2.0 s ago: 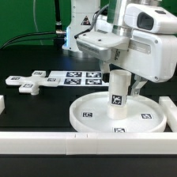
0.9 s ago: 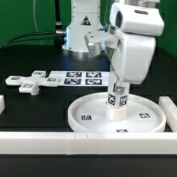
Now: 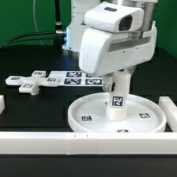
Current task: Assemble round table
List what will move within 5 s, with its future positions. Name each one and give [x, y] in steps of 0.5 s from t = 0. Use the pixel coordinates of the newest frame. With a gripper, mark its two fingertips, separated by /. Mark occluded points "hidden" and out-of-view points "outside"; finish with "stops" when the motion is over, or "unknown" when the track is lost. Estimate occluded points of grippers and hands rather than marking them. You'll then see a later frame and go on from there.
gripper: [111, 90]/[124, 85] [111, 88]/[129, 87] [111, 86]/[131, 88] [113, 85]/[130, 90] [117, 85]/[128, 91] [122, 85]/[125, 92] [119, 83]/[130, 93] [109, 84]/[136, 90] [107, 85]/[140, 86] [109, 88]/[141, 83] [110, 90]/[137, 82]

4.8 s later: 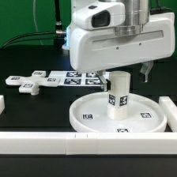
gripper: [110, 89]/[139, 82] [113, 91]/[132, 81] [118, 93]/[127, 81] [118, 94]/[122, 81] [118, 91]/[122, 84] [115, 91]/[126, 84] [112, 89]/[130, 86] [109, 88]/[131, 87] [92, 74]/[123, 71] [90, 75]/[121, 72] [57, 68]/[86, 65]

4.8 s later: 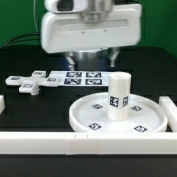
white cross-shaped table base: [33, 82] [33, 82] [33, 82] [33, 82] [33, 82] [33, 82] [33, 82] [33, 82] [33, 82] [51, 70] [69, 58]
gripper: [72, 69]/[100, 65] [57, 69]/[85, 65] [22, 76]/[49, 70] [15, 77]/[41, 72] [14, 77]/[39, 72] [20, 79]/[43, 74] [21, 80]/[44, 75] [20, 84]/[43, 78] [20, 85]/[43, 79] [24, 84]/[39, 80] [46, 69]/[62, 65]

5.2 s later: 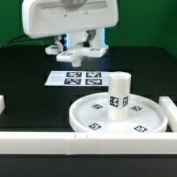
white cross-shaped table base: [76, 53] [78, 53] [100, 50] [110, 51] [122, 58] [120, 63] [121, 67] [120, 68] stops
gripper: [64, 55]/[83, 51] [69, 54]/[87, 50] [90, 51]/[109, 47] [100, 53]/[118, 49] [113, 59]/[130, 54] [112, 65]/[128, 60] [112, 69]/[128, 64] [111, 70]/[127, 65] [110, 70]/[127, 65] [109, 70]/[128, 66] [109, 68]/[132, 67]

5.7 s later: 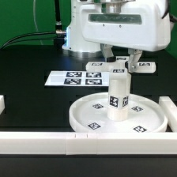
gripper: [113, 66]/[129, 70] [116, 66]/[126, 71] [118, 66]/[123, 71] [119, 53]/[130, 59] [118, 53]/[135, 58] [113, 52]/[143, 54] [111, 54]/[146, 53] [112, 56]/[145, 51] [118, 58]/[138, 51] [120, 59]/[131, 50] [122, 61]/[123, 53]

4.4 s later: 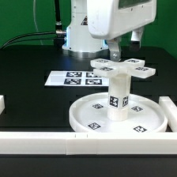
white cross-shaped table base: [123, 69] [123, 69] [123, 69] [121, 68] [119, 68] [118, 68] [120, 69] [122, 69] [121, 69] [120, 70] [120, 70]
gripper: [119, 59]/[132, 50] [121, 61]/[124, 53] [125, 66]/[122, 57] [122, 73]/[119, 63] [119, 76]/[117, 66] [115, 75]/[121, 68] [111, 73]/[130, 69] [110, 72]/[132, 71] [110, 72]/[132, 73] [112, 71]/[130, 74] [116, 71]/[124, 74]

